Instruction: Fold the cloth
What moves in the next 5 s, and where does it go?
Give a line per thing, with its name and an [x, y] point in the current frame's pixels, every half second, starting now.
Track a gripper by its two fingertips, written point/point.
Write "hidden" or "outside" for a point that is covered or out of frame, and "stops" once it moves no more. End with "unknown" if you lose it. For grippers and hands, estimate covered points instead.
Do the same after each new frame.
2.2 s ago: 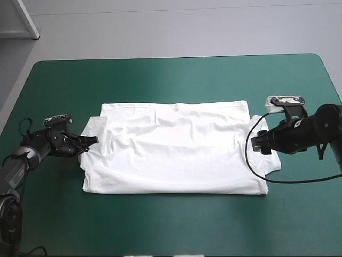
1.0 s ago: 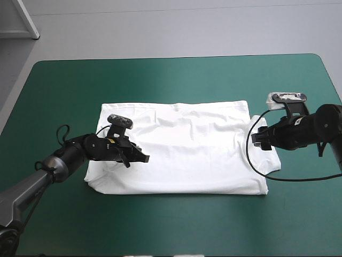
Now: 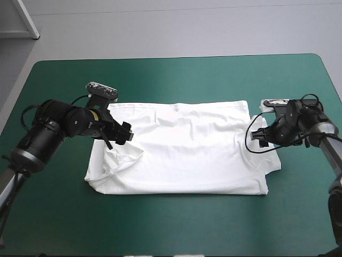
white T-shirt: [181, 149] [181, 149] [182, 149] [184, 148] [181, 148] [179, 148] [177, 148] [177, 148] [177, 148] [175, 150] [172, 153]
left gripper: [127, 130]/[117, 146] [122, 132]/[113, 148] [122, 130]/[114, 146] [122, 129]/[114, 145] [118, 137]/[109, 153] [114, 146]/[105, 161] [110, 158]/[101, 174] [107, 182]/[98, 196] [108, 188]/[106, 191] [106, 191]/[104, 194] [104, 194]/[102, 197]
right gripper: [264, 134]/[268, 148] [268, 143]/[270, 146] [274, 142]/[276, 146] [286, 139]/[287, 143] [269, 146]/[272, 154] [252, 153]/[257, 165] [240, 164]/[247, 180] [246, 184]/[252, 200] [246, 178]/[253, 194] [244, 178]/[251, 192] [246, 183]/[250, 192]

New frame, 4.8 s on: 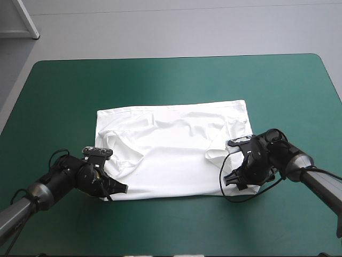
white T-shirt: [174, 152] [171, 155] [169, 147] [168, 137] [166, 127] [166, 126] [166, 125] [166, 125] [166, 125] [166, 125] [163, 121]
left gripper: [105, 192]/[103, 195] [103, 196]/[100, 200] [101, 174]/[99, 178] [100, 147]/[98, 150] [99, 120]/[97, 123] [103, 109]/[100, 115] [109, 100]/[104, 111] [145, 124]/[142, 129] [155, 128]/[153, 132] stops
right gripper: [244, 178]/[250, 191] [248, 189]/[250, 193] [243, 167]/[244, 170] [235, 138]/[237, 141] [228, 109]/[230, 112] [227, 101]/[229, 108] [227, 96]/[230, 109] [250, 100]/[251, 114] [243, 106]/[244, 120] [233, 113]/[235, 124] [221, 103]/[223, 110]

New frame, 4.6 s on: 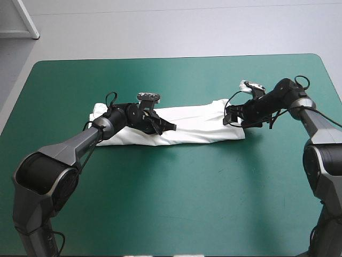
white T-shirt: [166, 125] [162, 121] [158, 117] [152, 118] [150, 119] [140, 121] [129, 124] [123, 126] [122, 128] [122, 131] [147, 130]
left gripper: [156, 128]/[154, 132] [156, 128]/[154, 132] [156, 129]/[154, 132] [149, 130]/[148, 133] [123, 131]/[122, 134] [103, 156]/[102, 159] [83, 181]/[82, 184] [72, 195]/[71, 198] stops
right gripper: [232, 114]/[234, 125] [220, 101]/[221, 109] [206, 93]/[208, 96] [193, 98]/[194, 102] [187, 100]/[188, 105] [156, 107]/[159, 113] [126, 114]/[129, 122] [115, 119]/[119, 128] [130, 124]/[133, 130] [145, 129]/[147, 133] [178, 132]/[180, 134]

